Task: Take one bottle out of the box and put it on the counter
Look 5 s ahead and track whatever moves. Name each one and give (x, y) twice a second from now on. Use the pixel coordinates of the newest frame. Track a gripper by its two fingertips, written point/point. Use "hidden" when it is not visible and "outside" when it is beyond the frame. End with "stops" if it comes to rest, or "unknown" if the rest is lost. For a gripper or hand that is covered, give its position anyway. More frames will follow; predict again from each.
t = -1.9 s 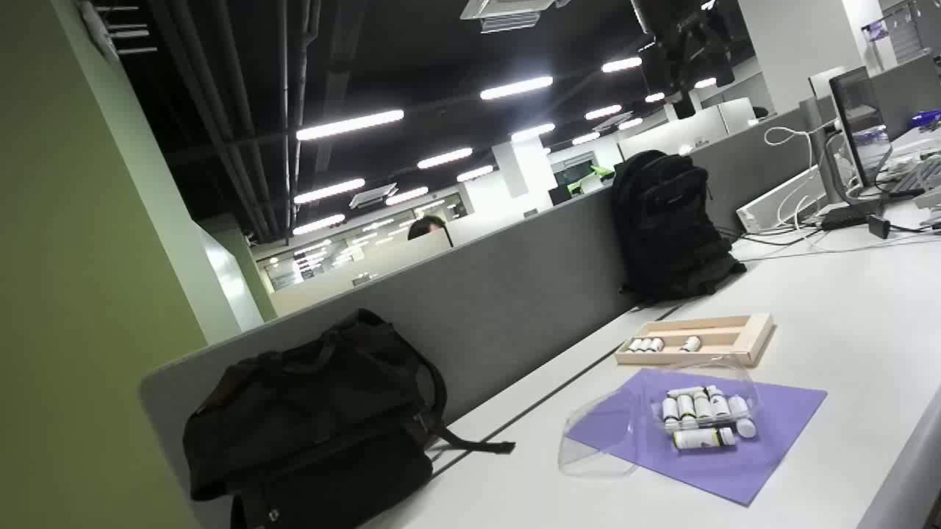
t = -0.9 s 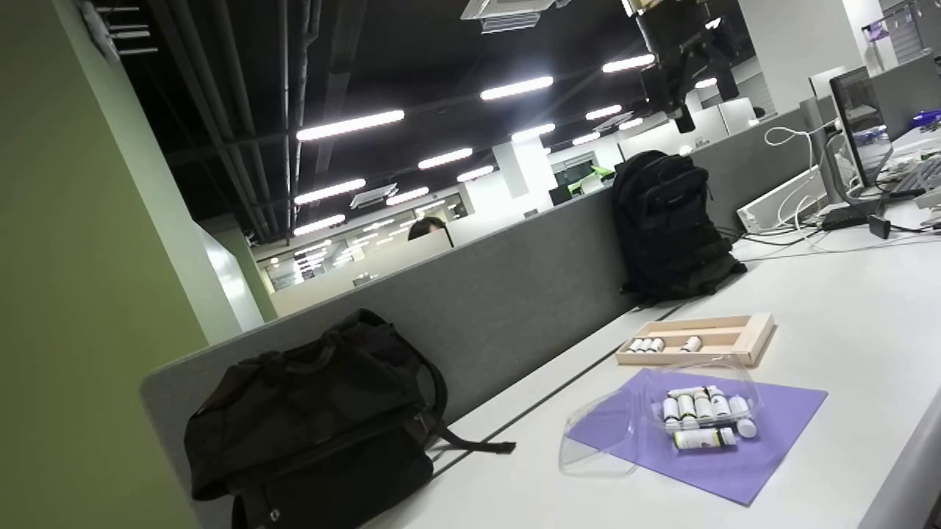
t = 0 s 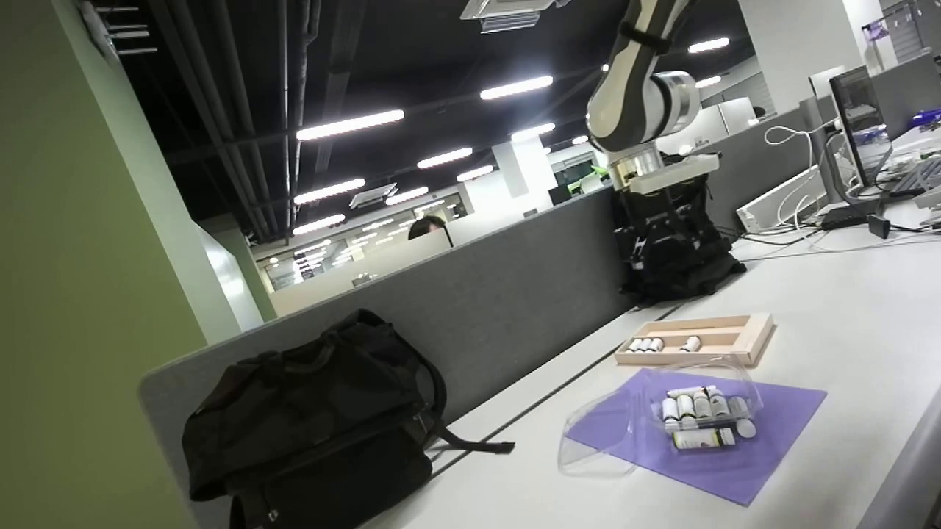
gripper: (691, 265)/(649, 281) (674, 316)/(627, 328) (679, 325)/(631, 337) (696, 383)/(641, 391) (715, 402)/(659, 411) (715, 399)/(661, 407) (726, 404)/(671, 415) (727, 405)/(674, 418) (728, 406)/(679, 421) (711, 409)/(684, 418) (702, 404)/(685, 409)

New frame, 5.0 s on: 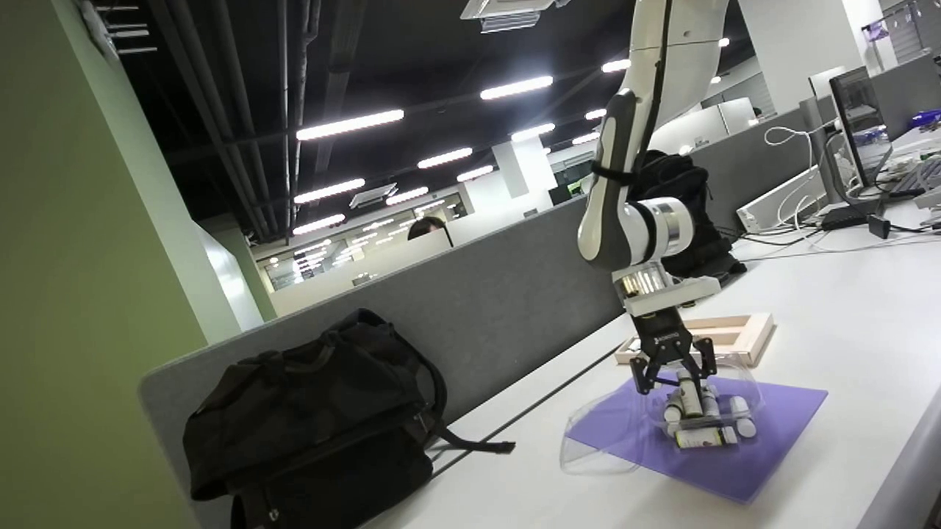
small white bottle: (691, 397) (688, 361) (690, 307) (714, 271) (727, 289) (739, 311) (755, 330) (764, 337) (765, 342) (757, 348) (750, 353)
gripper: (702, 404)/(685, 409) (699, 366)/(681, 371) (699, 314)/(683, 317) (722, 273)/(707, 278) (739, 280)/(725, 287) (746, 309)/(733, 319) (759, 326)/(746, 336) (777, 337)/(764, 349) (769, 333)/(757, 344) (758, 344)/(744, 354) (754, 345)/(738, 355)

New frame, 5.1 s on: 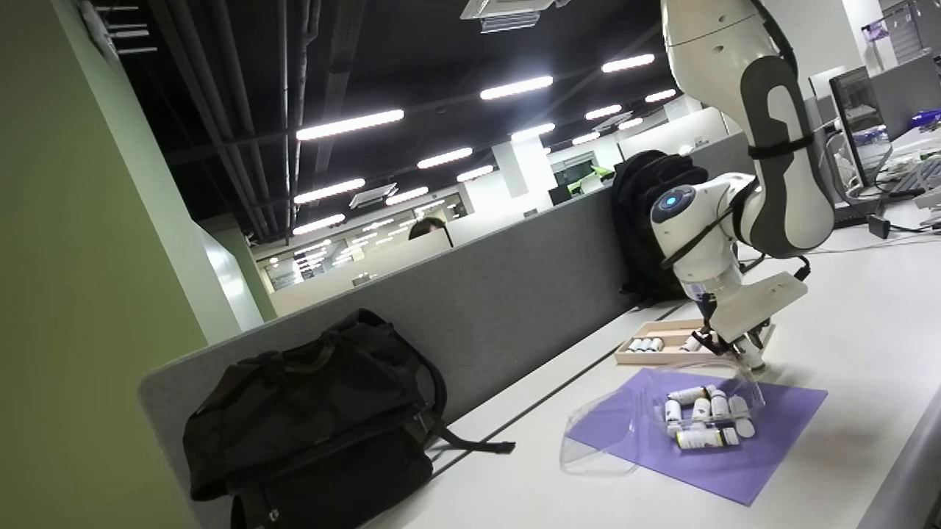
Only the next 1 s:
gripper: (755, 344)/(734, 358) (759, 335)/(718, 357) (748, 321)/(703, 342)

